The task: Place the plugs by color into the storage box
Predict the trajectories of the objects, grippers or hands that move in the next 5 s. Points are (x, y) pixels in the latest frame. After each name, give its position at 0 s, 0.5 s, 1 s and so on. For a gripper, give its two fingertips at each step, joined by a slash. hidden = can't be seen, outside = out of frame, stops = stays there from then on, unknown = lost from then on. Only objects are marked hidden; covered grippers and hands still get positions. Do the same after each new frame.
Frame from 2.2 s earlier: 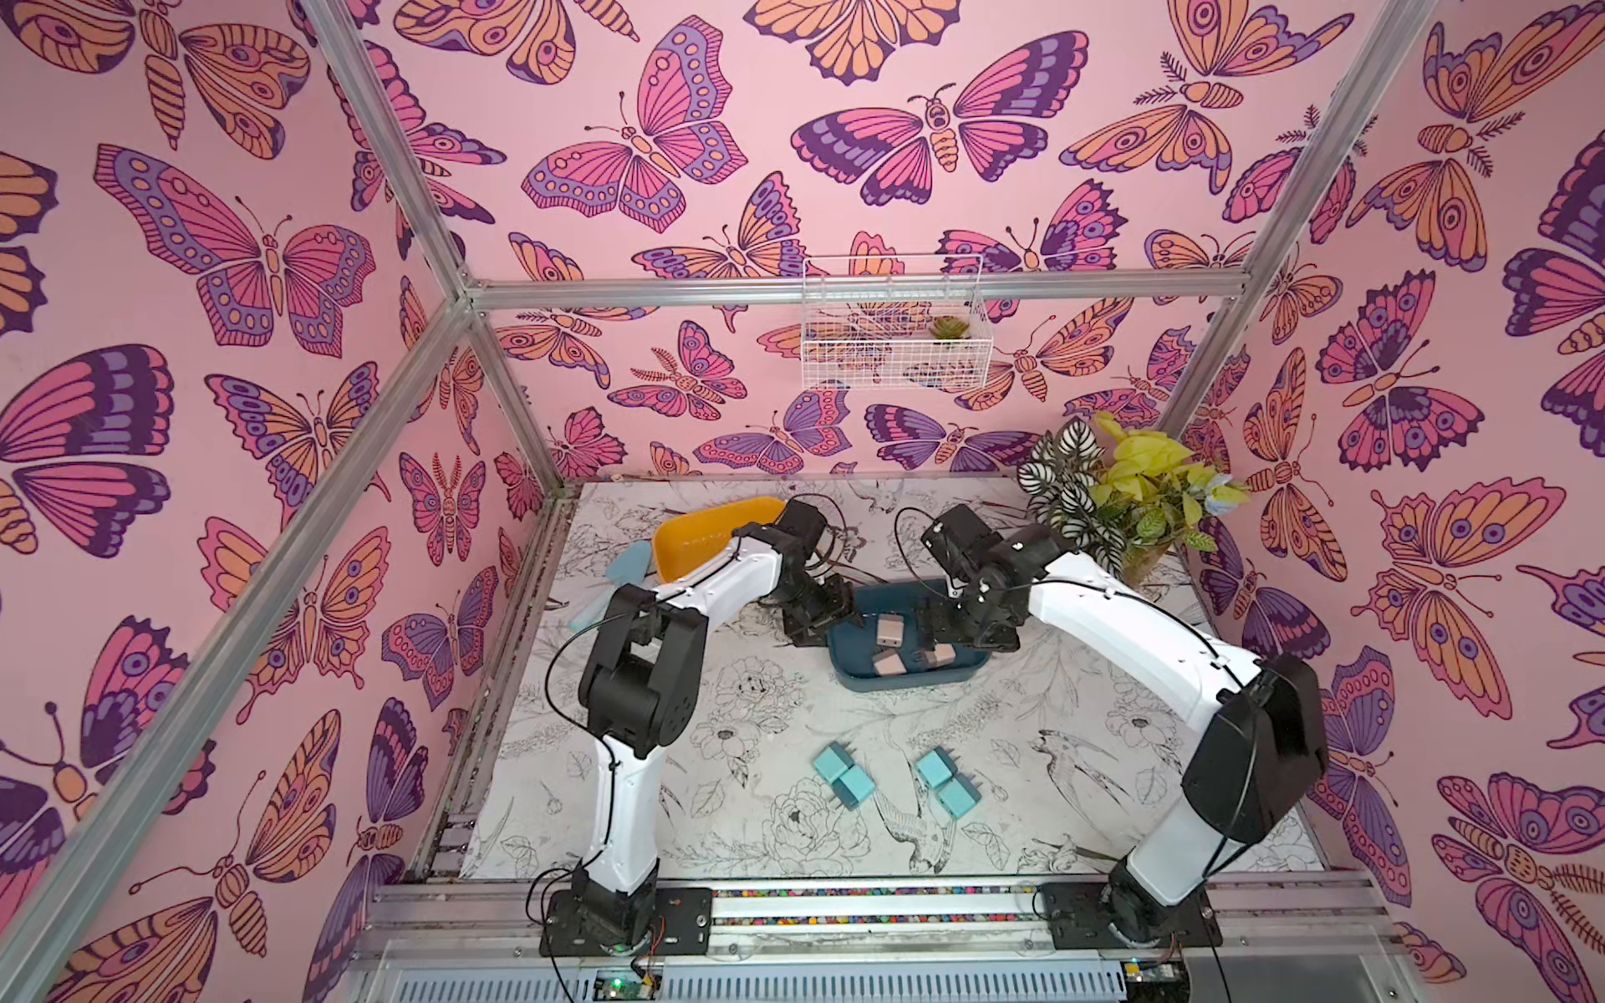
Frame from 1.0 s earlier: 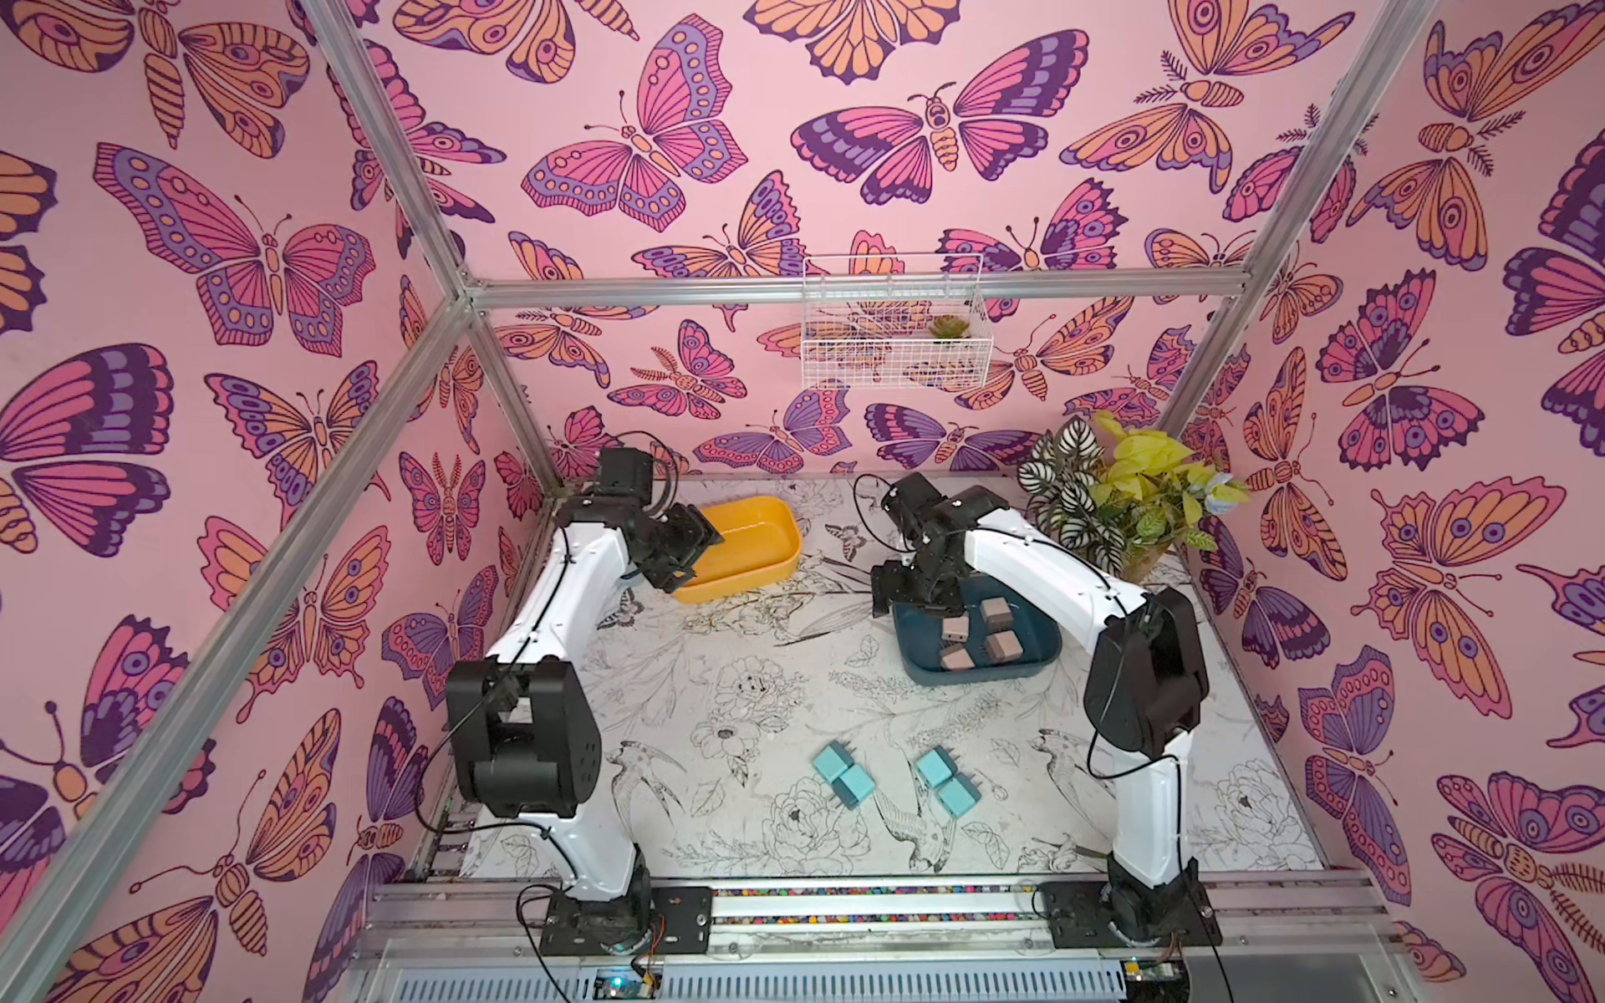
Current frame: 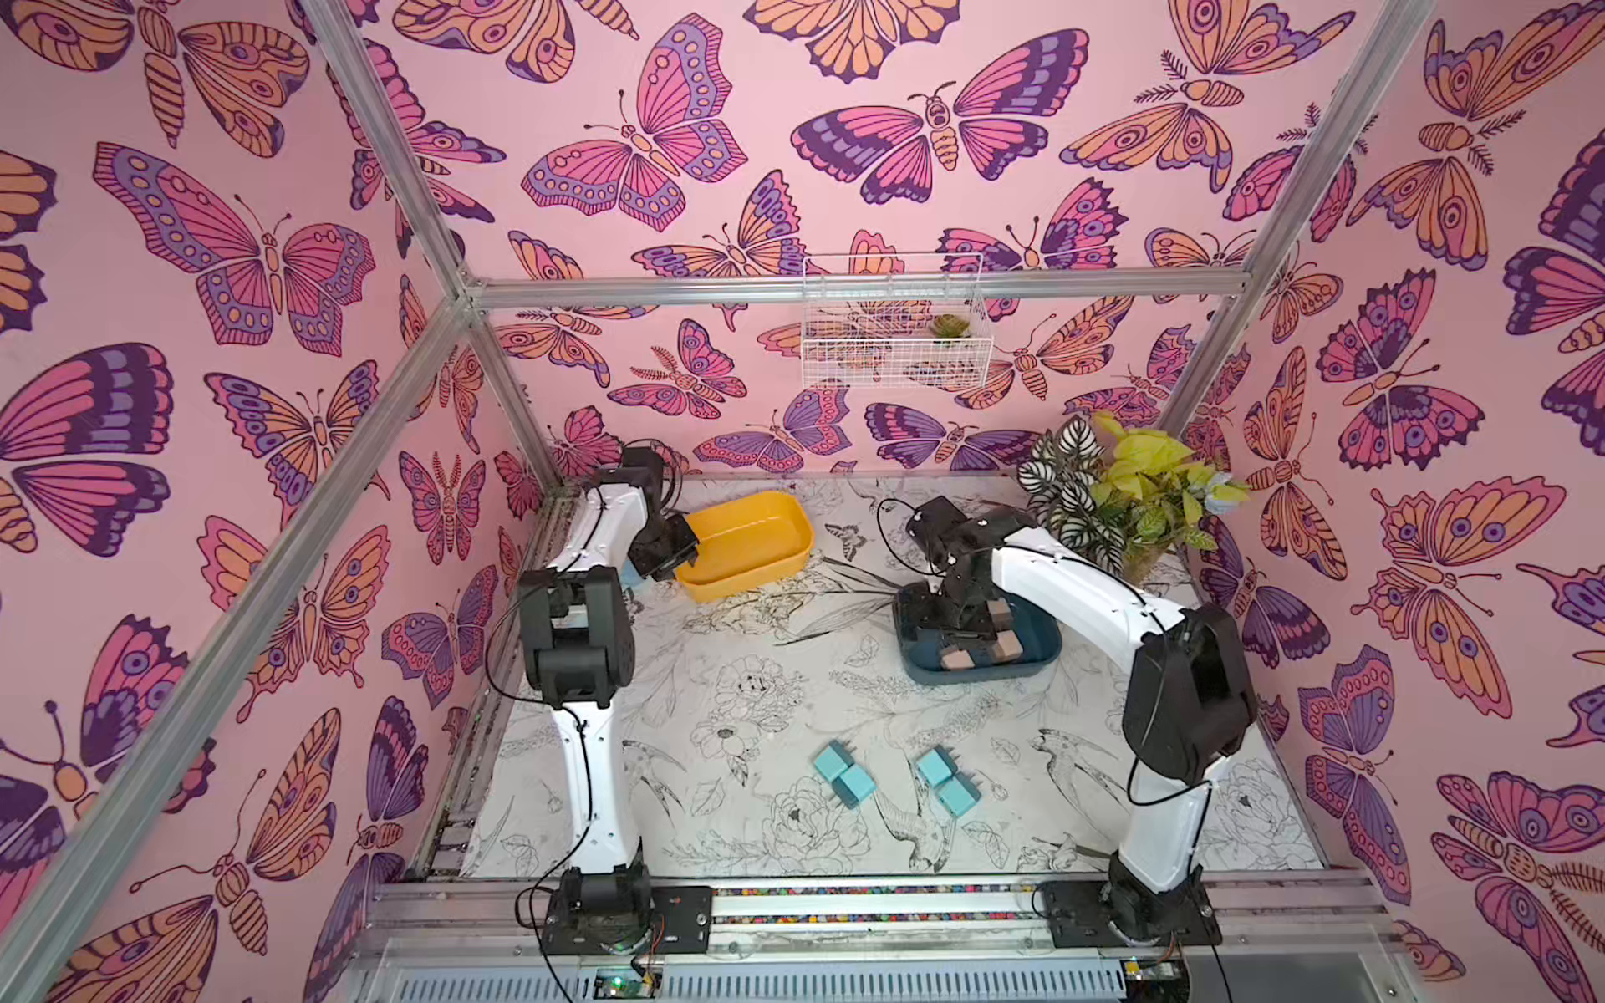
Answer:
yellow storage box: (740, 544) (743, 558) (773, 606) (813, 651) (842, 643) (850, 642) (848, 642) (848, 642) stops
robot's left gripper: (676, 577)/(693, 565) (688, 604)/(694, 600) (707, 652)/(714, 648) (740, 684)/(748, 682) (770, 675)/(778, 673) (771, 681)/(794, 673) (757, 680)/(791, 669) (739, 679)/(774, 666) stops
robot's right gripper: (903, 645)/(956, 648) (905, 656)/(958, 661) (900, 655)/(953, 660) (902, 653)/(955, 660) (928, 654)/(984, 660) (957, 737)/(1014, 730) (937, 757)/(985, 743) (915, 768)/(951, 754) (927, 786)/(966, 773) (904, 772)/(942, 759) (874, 745)/(916, 727)

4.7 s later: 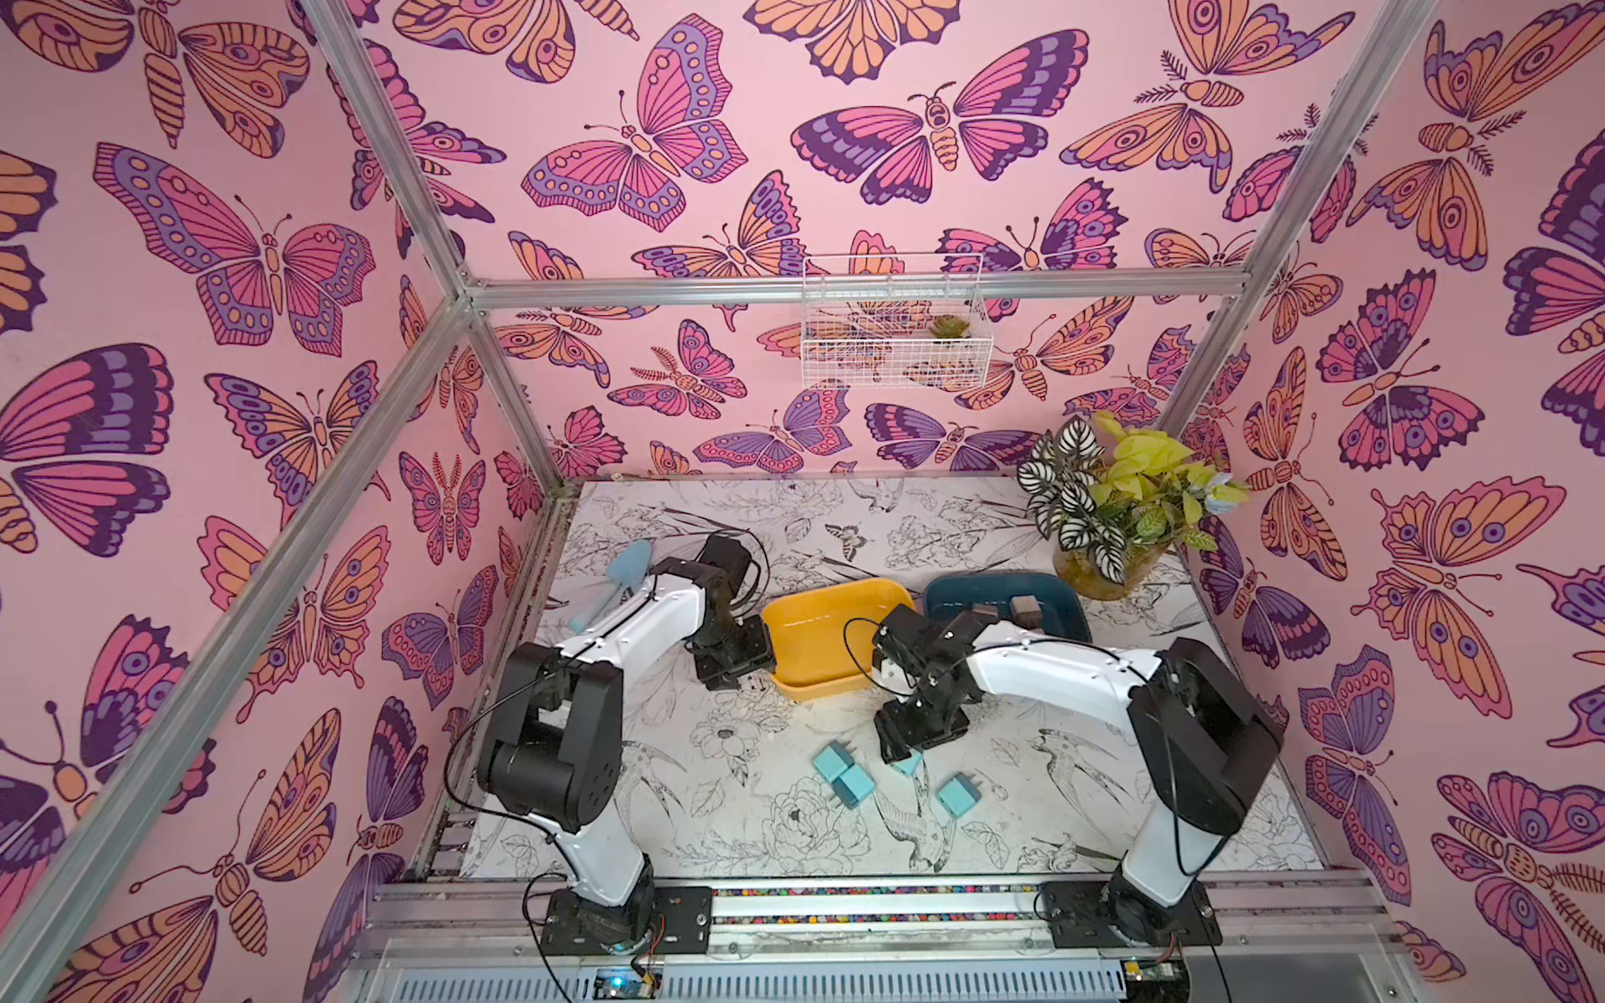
light blue plug: (908, 757) (900, 755) (900, 755) (900, 755) (906, 754) (914, 753) (921, 752) (927, 748) (932, 744) (916, 704) (882, 642)
robot's right gripper: (885, 759)/(921, 746) (890, 738)/(940, 721) (891, 736)/(946, 727) (880, 751)/(934, 744) (887, 758)/(934, 749) (899, 756)/(945, 745) (896, 760)/(936, 745) (901, 760)/(929, 748) (913, 761)/(938, 750) (902, 707)/(929, 697) (857, 641)/(882, 633)

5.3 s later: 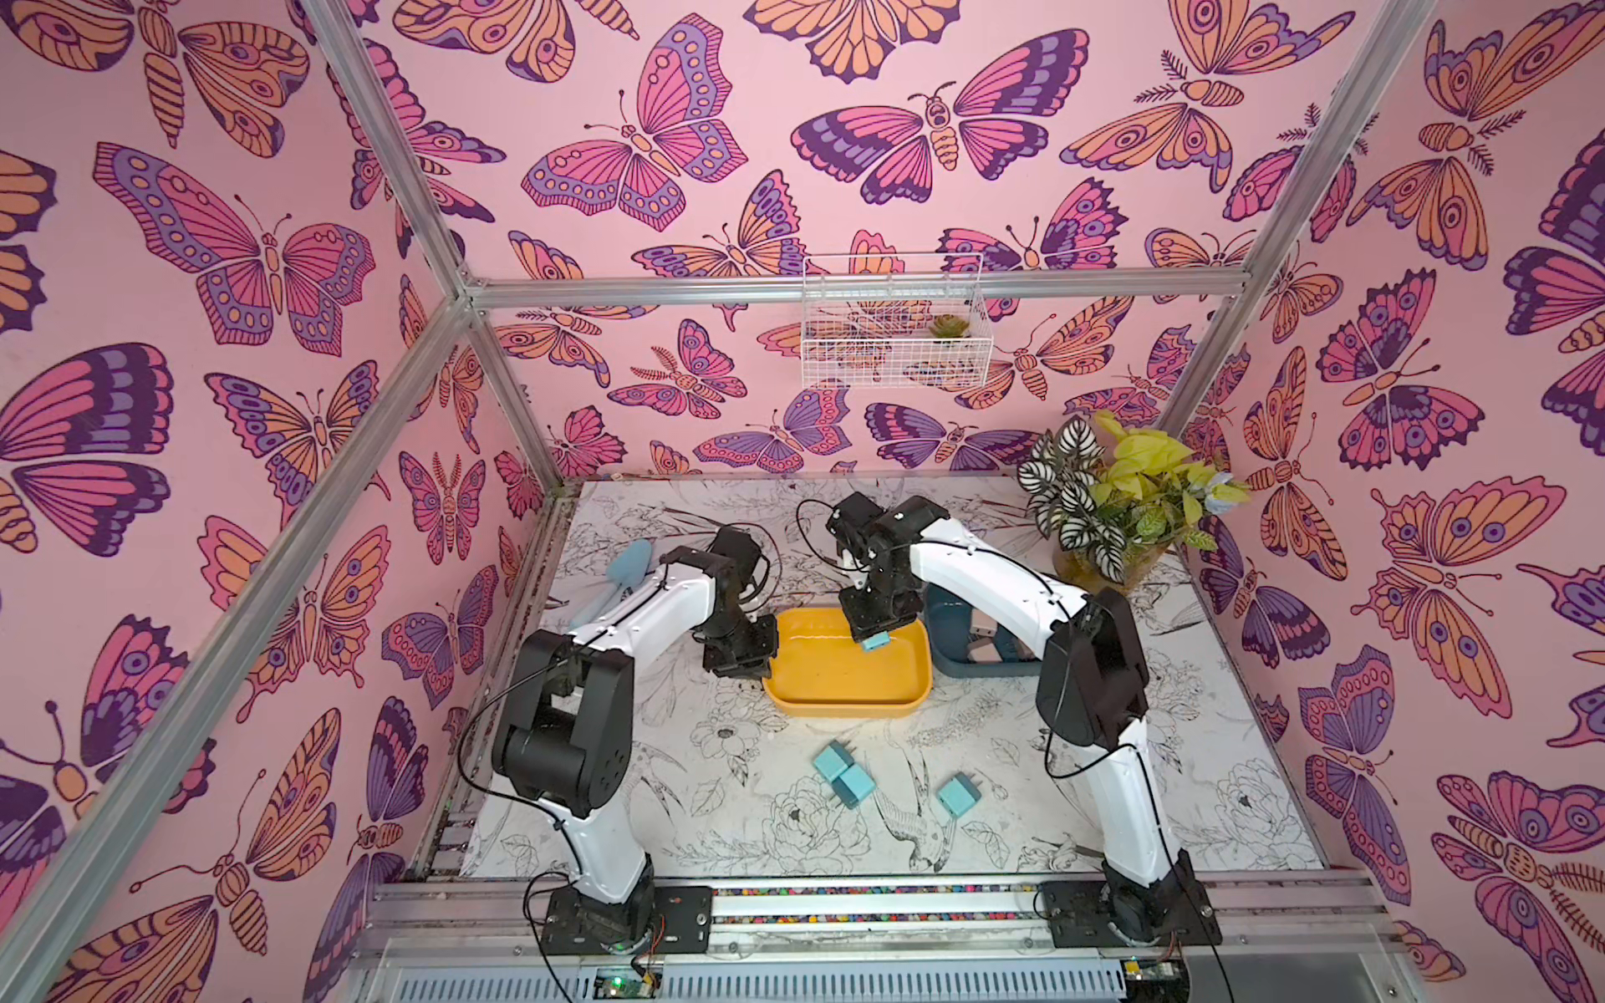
robot's right gripper: (854, 640)/(879, 631) (868, 664)/(892, 654) (869, 666)/(898, 653) (911, 670)/(956, 658) (959, 773)/(1014, 768) (983, 819)/(1036, 814) (979, 808)/(1031, 797) (953, 753)/(1003, 739) (921, 775)/(970, 757) (913, 791)/(958, 773) (924, 790)/(956, 779)

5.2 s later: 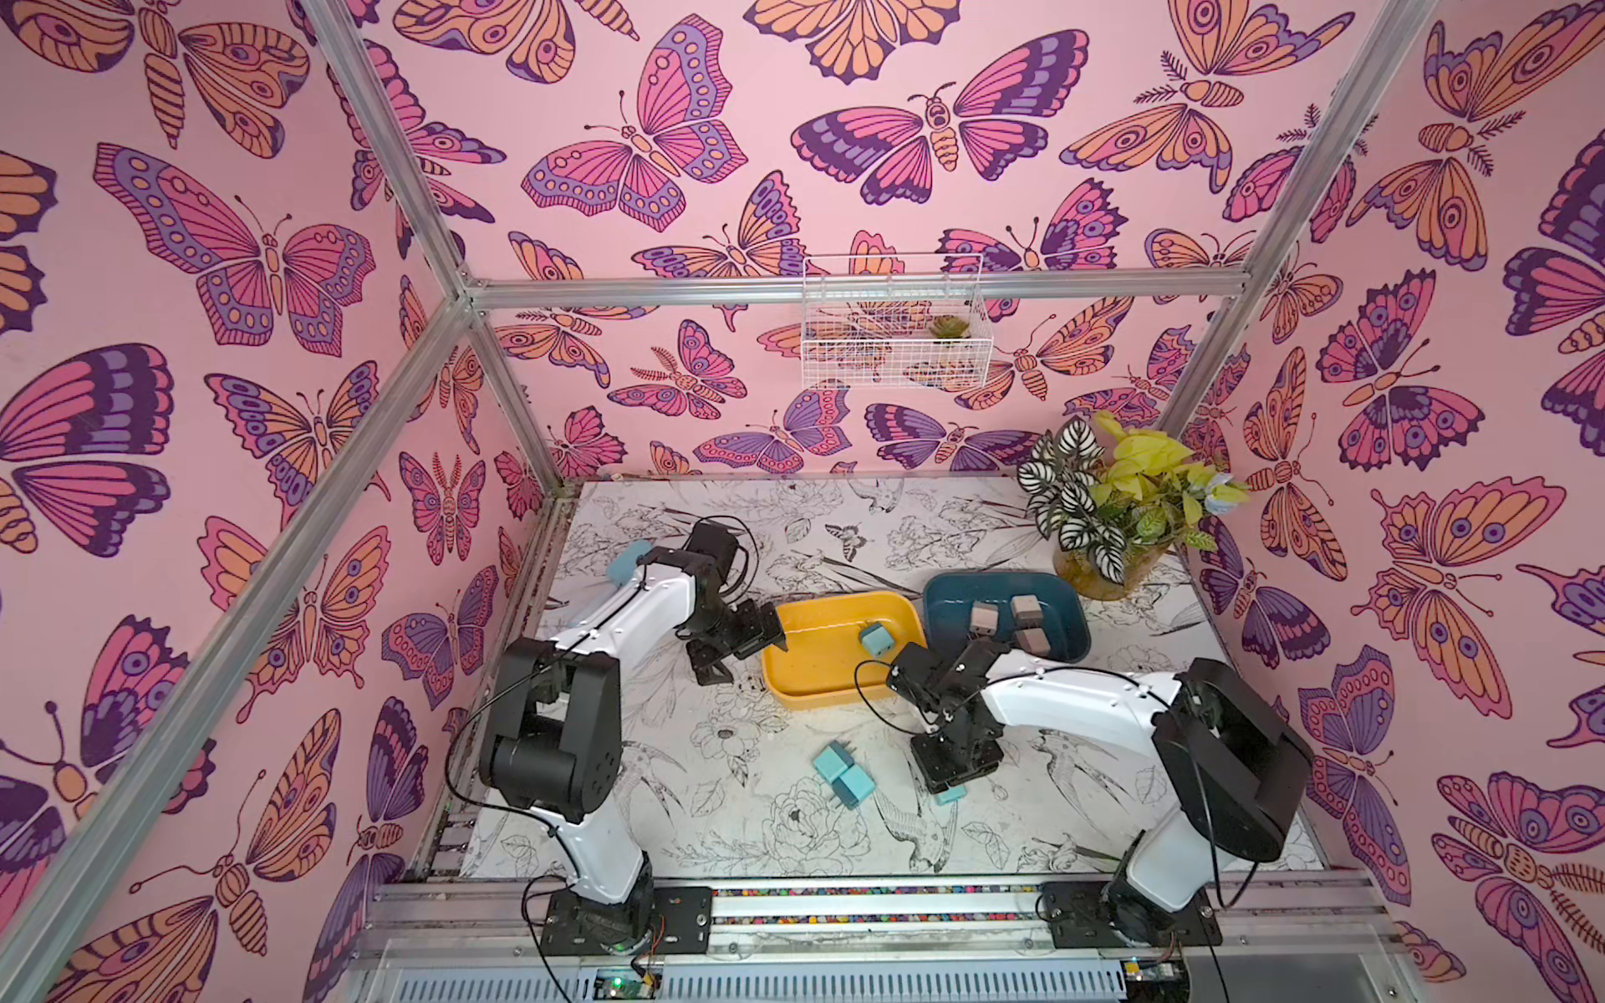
light blue plug: (946, 787) (950, 787) (954, 789) (955, 771) (937, 722) (900, 657) (880, 644) (865, 649) (856, 652) (851, 652) hidden
robot's right gripper: (931, 790)/(960, 779) (931, 791)/(966, 777) (936, 794)/(963, 784) (945, 790)/(972, 779) (922, 728)/(949, 717) (885, 666)/(910, 654) (852, 641)/(875, 631) (848, 652)/(871, 642) (840, 659)/(873, 645) (854, 655)/(898, 633) (882, 757)/(920, 731)

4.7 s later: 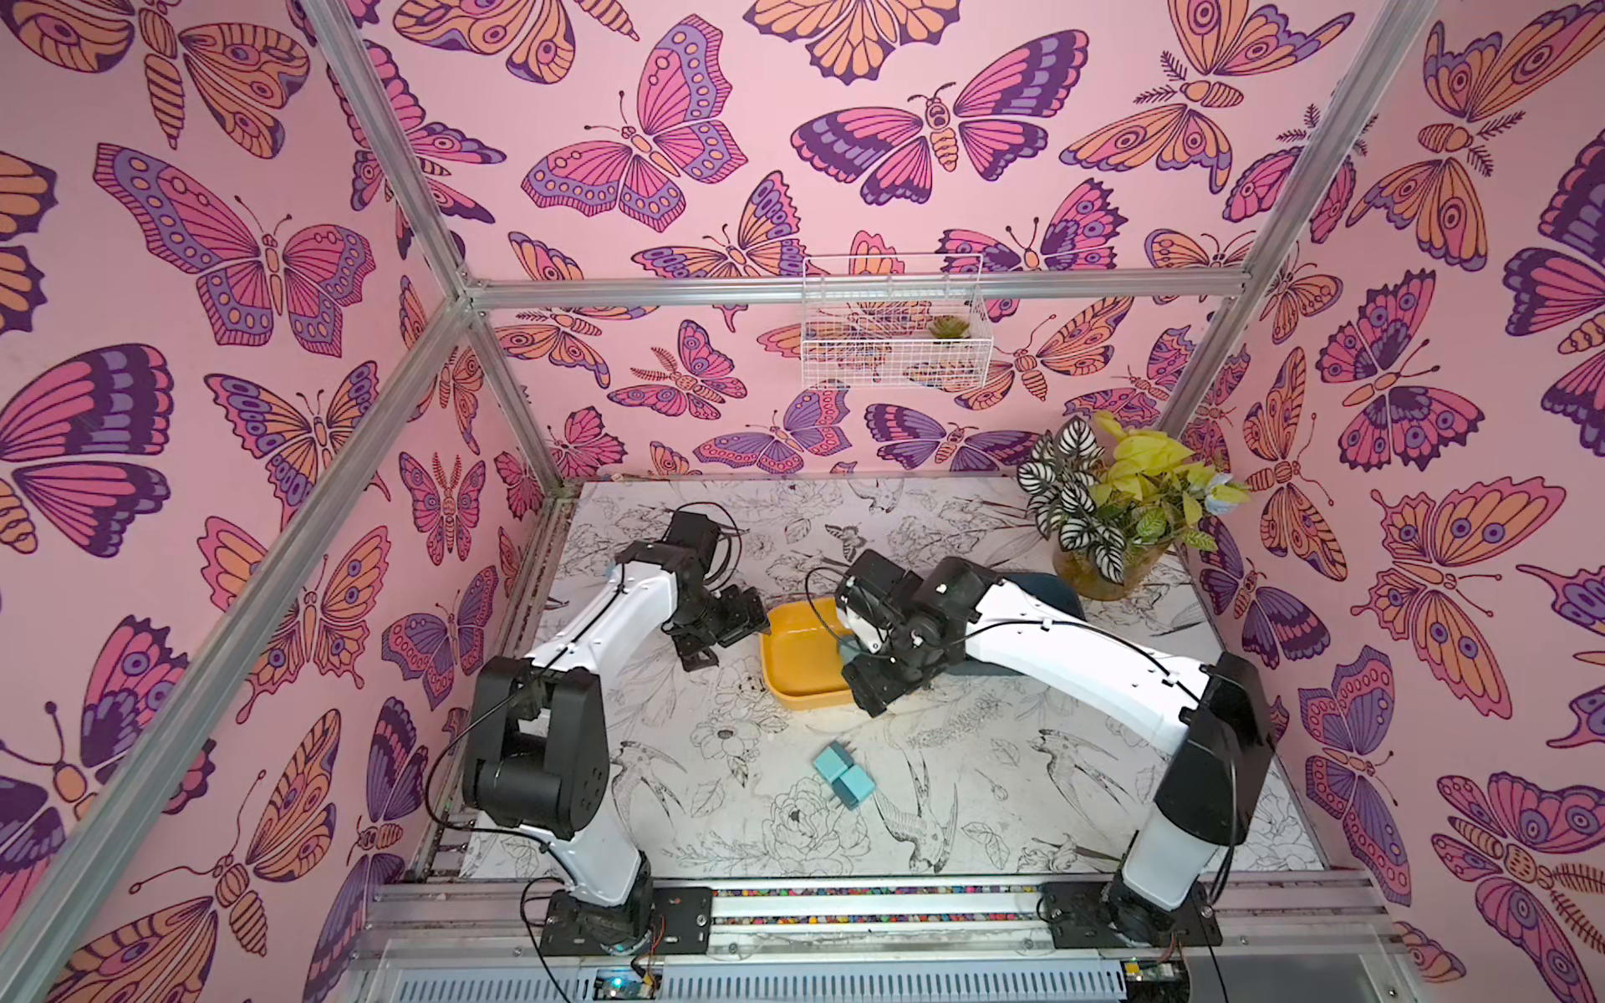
light blue plug: (855, 785) (855, 785) (855, 785) (855, 785) (855, 785) (855, 785) (855, 785) (854, 783) (854, 783) (863, 782) (874, 746)
robot's right gripper: (860, 704)/(903, 677) (867, 778)/(901, 748) (839, 769)/(865, 746) (853, 773)/(877, 749) (882, 783)/(910, 753) (874, 794)/(905, 752) (869, 813)/(897, 767) (861, 808)/(886, 764) (856, 795)/(874, 765) (872, 803)/(886, 779) (872, 770)/(887, 745)

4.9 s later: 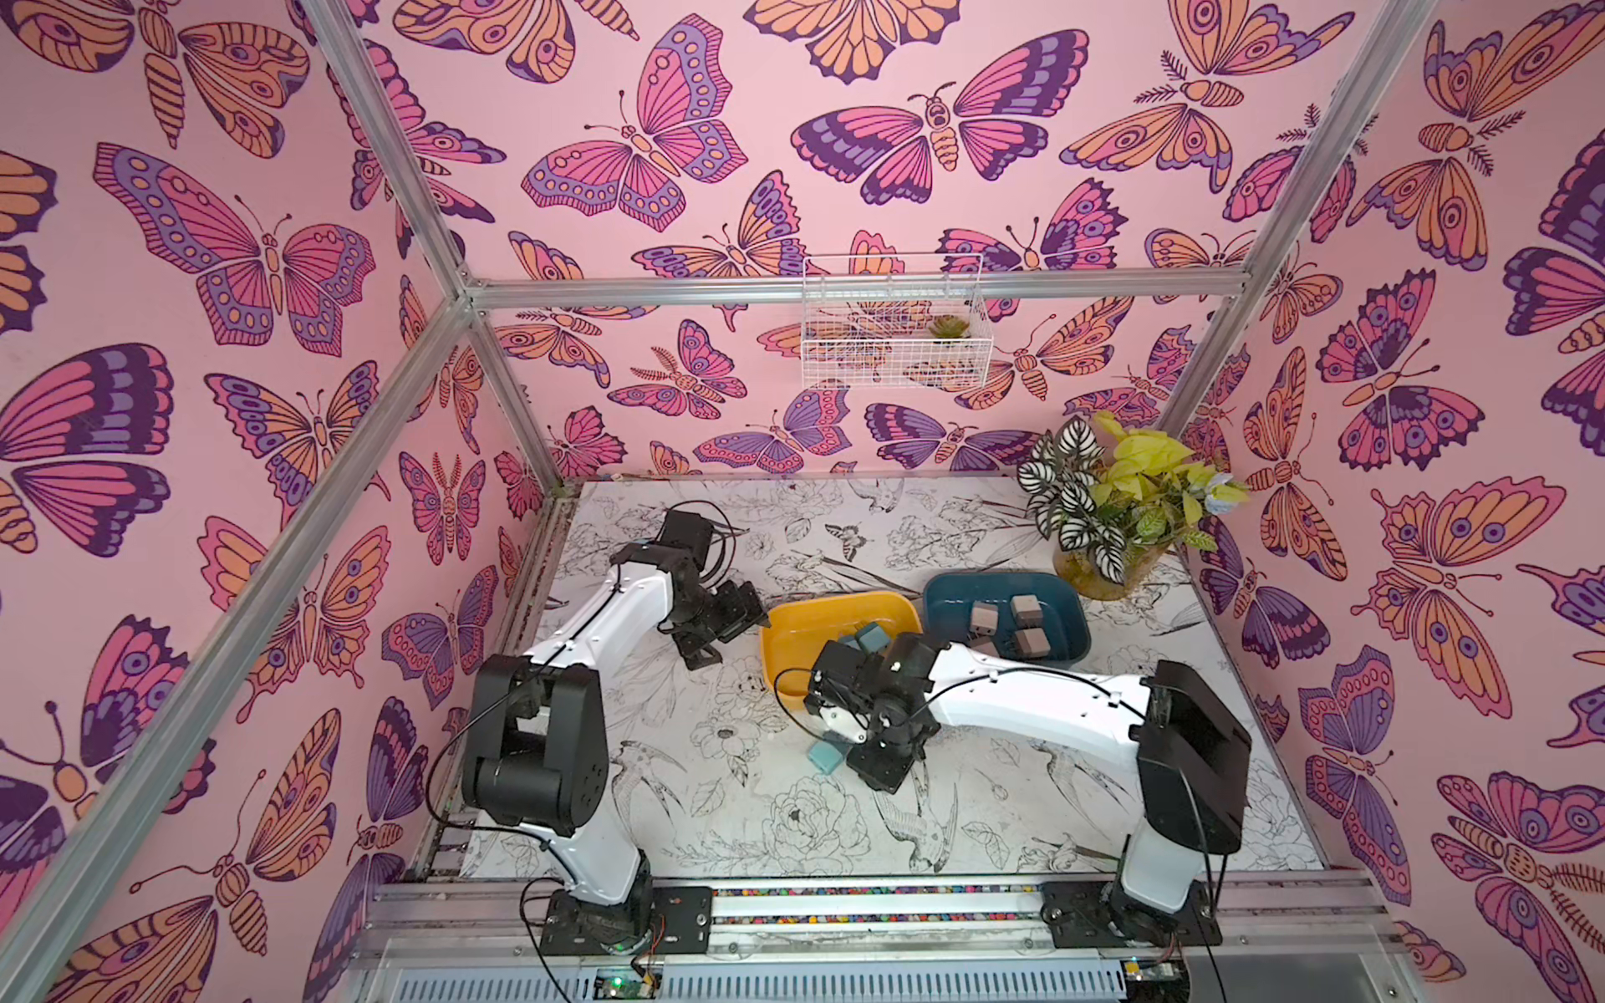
light blue plug: (873, 772) (880, 642) (855, 659) (847, 666) (839, 673) (838, 675) hidden hidden hidden hidden hidden
robot's right gripper: (873, 785)/(888, 760) (868, 646)/(889, 630) (841, 664)/(861, 650) (842, 687)/(862, 672) (843, 687)/(875, 664) (850, 743)/(884, 713) (837, 754)/(860, 734) (816, 738)/(838, 719) (819, 740)/(841, 720) (861, 760)/(883, 738) (799, 725)/(821, 705)

